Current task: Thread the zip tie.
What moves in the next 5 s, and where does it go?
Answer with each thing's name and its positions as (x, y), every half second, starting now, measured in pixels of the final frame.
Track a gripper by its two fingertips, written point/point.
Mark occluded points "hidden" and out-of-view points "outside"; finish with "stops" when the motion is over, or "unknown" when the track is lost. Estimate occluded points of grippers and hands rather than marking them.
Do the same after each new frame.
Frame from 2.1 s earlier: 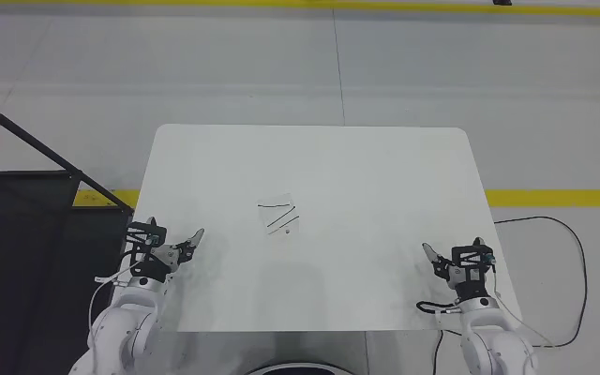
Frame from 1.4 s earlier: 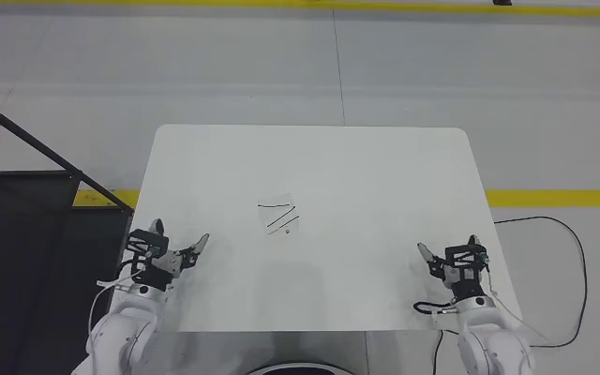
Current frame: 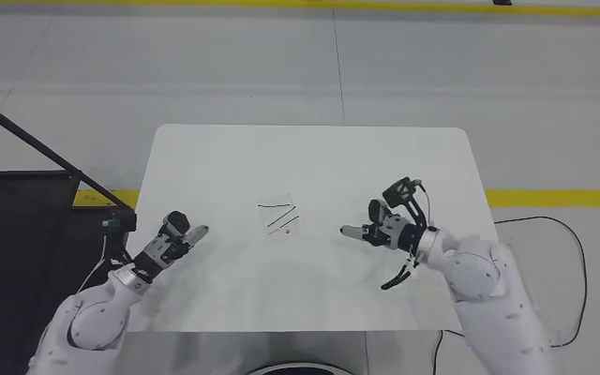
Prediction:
black zip tie: (281, 217) (281, 217) (281, 217) (281, 217) (281, 217) (281, 217) (281, 217) (281, 217) (281, 217) (278, 213) (278, 237)
robot's left gripper: (181, 215)/(207, 229) (182, 219)/(186, 233) (197, 218)/(200, 232) (209, 224)/(207, 238) (209, 224)/(207, 238) (209, 224)/(207, 238) (209, 224)/(207, 238) (209, 224)/(207, 238) (209, 224)/(207, 238) (209, 224)/(207, 238) (222, 232)/(213, 257)
robot's right gripper: (341, 231)/(372, 206) (318, 216)/(349, 199) (312, 216)/(341, 202) (293, 202)/(327, 194) (291, 203)/(308, 199) (288, 205)/(301, 201) (287, 206)/(299, 202) (288, 206)/(296, 203) (289, 207)/(295, 205) (289, 201)/(290, 201) (290, 220)/(290, 220)

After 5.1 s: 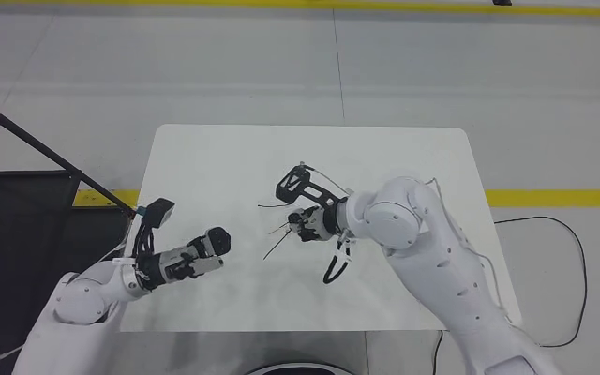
black zip tie: (278, 243) (277, 247) (283, 249) (282, 250) (274, 247) (268, 256) (268, 258) (268, 260) (266, 255) (258, 242) (254, 233)
robot's left gripper: (228, 234)/(218, 264) (232, 238)/(223, 270) (248, 249)/(246, 299) (246, 248)/(243, 298) (262, 233)/(264, 274) (274, 236)/(276, 257) (278, 240)/(280, 253) (281, 241)/(282, 253) (281, 243)/(281, 243) (262, 223)/(262, 223) (262, 217)/(262, 218)
robot's right gripper: (290, 227)/(290, 226) (289, 231)/(289, 231) (293, 233)/(294, 233) (291, 234)/(291, 234) (278, 238)/(278, 237) (278, 238)/(278, 238) (278, 240)/(279, 240) (278, 243)/(278, 242) (278, 243)/(280, 238) (278, 265)/(313, 207) (275, 268)/(309, 210)

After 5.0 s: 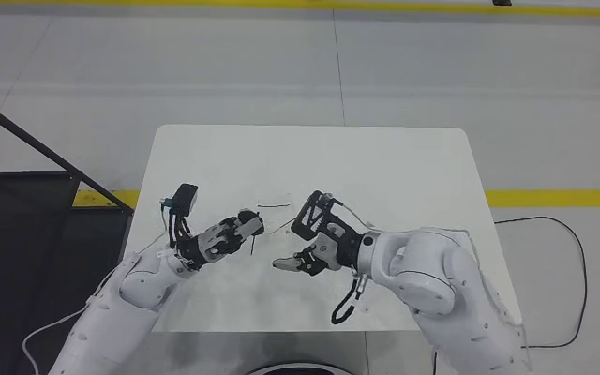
black zip tie: (254, 233) (253, 218) (260, 220) (265, 219) (266, 219) (268, 218) (264, 215) (252, 207) (240, 204) (236, 213) (243, 225)
robot's left gripper: (262, 217)/(262, 218) (255, 201)/(255, 201) (261, 202)/(261, 202) (266, 201)/(266, 201) (267, 200)/(267, 200) (268, 199)/(268, 200) (268, 197)/(268, 199) (268, 198)/(268, 198) (233, 191)/(233, 191) (239, 195)/(239, 195) (246, 210)/(246, 210)
robot's right gripper: (275, 268)/(309, 210) (276, 262)/(305, 210) (267, 259)/(294, 211) (263, 238)/(276, 219) (263, 236)/(270, 224) (267, 230)/(267, 230) (268, 231)/(268, 230) (267, 232)/(269, 229) (283, 245)/(313, 209) (281, 243)/(318, 211) (282, 225)/(318, 206)

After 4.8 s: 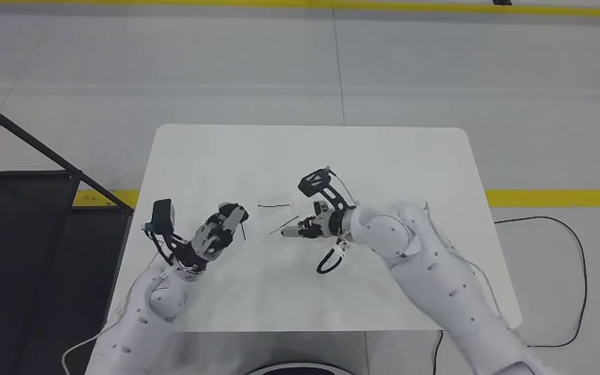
black zip tie: (241, 222) (246, 229) (242, 226) (240, 225) (239, 217) (252, 222) (256, 222) (256, 226) (253, 228) (254, 225) (254, 222)
black zip tie: (285, 224) (285, 224) (285, 224) (284, 221) (292, 215) (299, 229) (300, 230) (308, 222) (308, 223) (299, 220) (289, 217)
robot's left gripper: (242, 205)/(242, 206) (247, 213)/(247, 214) (242, 210)/(242, 211) (240, 209)/(240, 209) (236, 201)/(237, 202) (256, 211)/(256, 211) (258, 210)/(259, 211) (260, 216)/(261, 217) (257, 218)/(258, 219) (257, 213)/(257, 214) (256, 211)/(257, 211)
robot's right gripper: (282, 233)/(318, 209) (287, 217)/(312, 207) (291, 216)/(302, 211) (293, 212)/(294, 212) (300, 207)/(300, 206) (314, 233)/(314, 232) (315, 231)/(315, 231) (330, 223)/(330, 222) (330, 222)/(330, 222) (320, 222)/(320, 222) (312, 216)/(312, 216)

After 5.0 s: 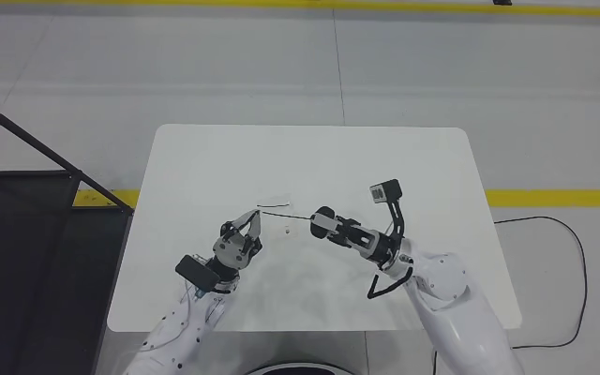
black zip tie: (289, 217) (289, 222) (289, 218) (287, 216) (284, 216) (280, 215) (278, 217) (279, 218) (278, 218) (273, 212) (269, 204)
robot's right gripper: (312, 216)/(312, 216) (311, 220)/(311, 220) (310, 217)/(310, 217) (309, 213)/(308, 213) (305, 213)/(305, 213) (299, 214)/(299, 214) (295, 215)/(295, 215) (298, 215)/(298, 215) (295, 212)/(295, 212) (288, 208)/(287, 208) (285, 199)/(284, 199)

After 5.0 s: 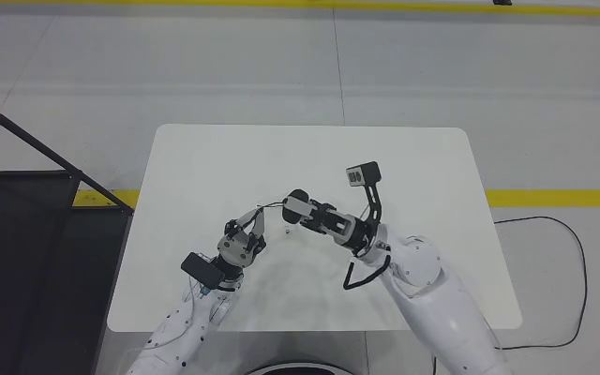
black zip tie: (269, 204) (276, 205) (292, 206) (294, 206) (295, 209) (290, 216) (287, 216) (285, 213) (283, 210) (279, 212) (277, 215)
robot's right gripper: (285, 199)/(284, 199) (302, 206)/(302, 206) (315, 208)/(315, 208) (317, 205)/(317, 205) (318, 211)/(318, 211) (314, 220)/(314, 220) (307, 213)/(307, 213) (308, 210)/(308, 211) (305, 209)/(305, 209) (301, 209)/(301, 209) (293, 215)/(293, 215)

